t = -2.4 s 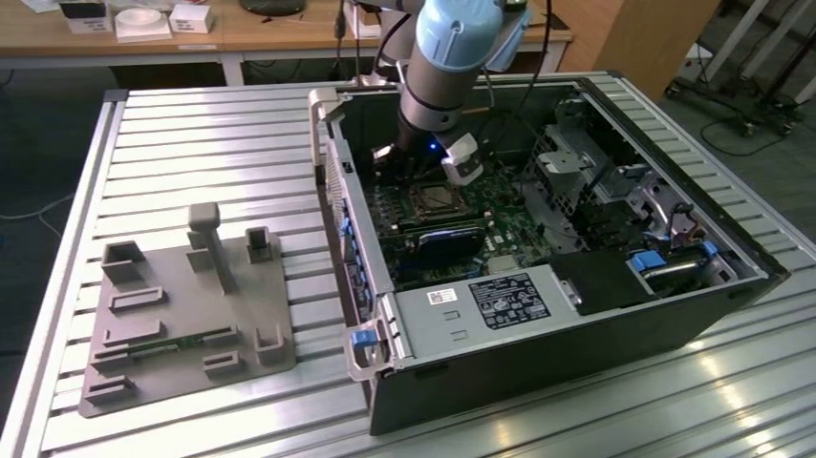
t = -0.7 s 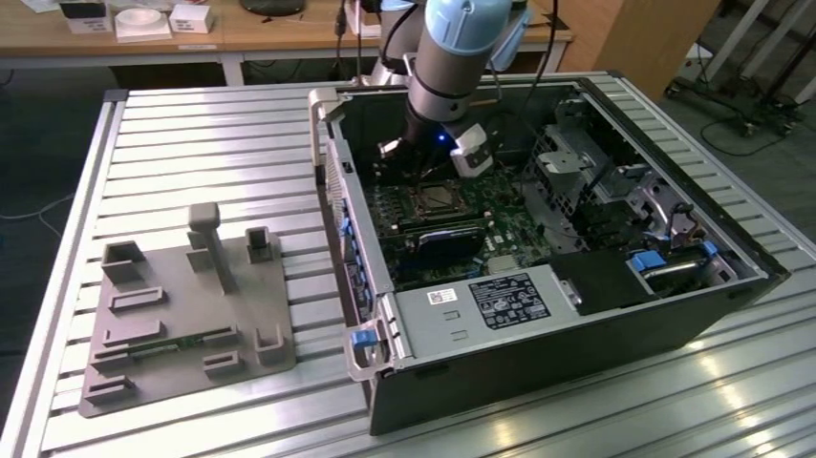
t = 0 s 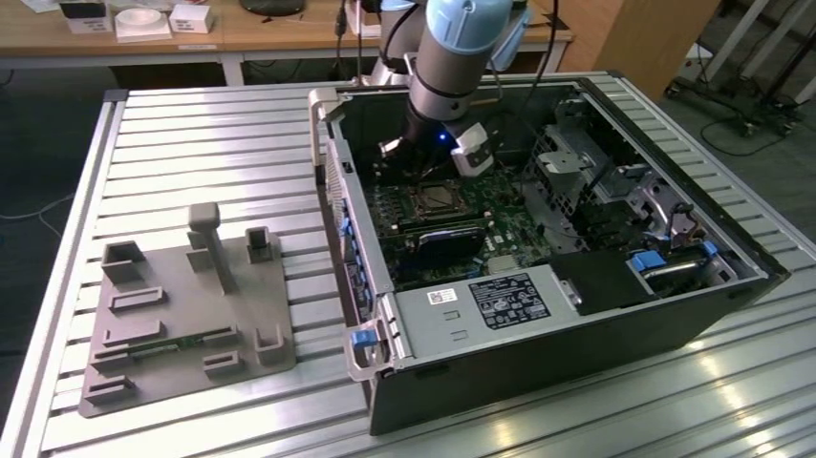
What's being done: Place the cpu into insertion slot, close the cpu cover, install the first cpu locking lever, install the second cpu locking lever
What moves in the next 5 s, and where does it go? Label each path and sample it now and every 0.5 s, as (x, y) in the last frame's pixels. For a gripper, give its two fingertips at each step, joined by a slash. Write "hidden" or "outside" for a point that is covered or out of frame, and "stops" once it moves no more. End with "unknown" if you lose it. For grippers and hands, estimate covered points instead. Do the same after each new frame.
gripper: (413, 182)/(413, 182) (414, 181)/(414, 181) (414, 179)/(414, 179) (417, 179)/(417, 179) (420, 178)/(420, 178) (423, 178)/(423, 178) (427, 177)/(427, 177) (430, 177)/(430, 177) stops

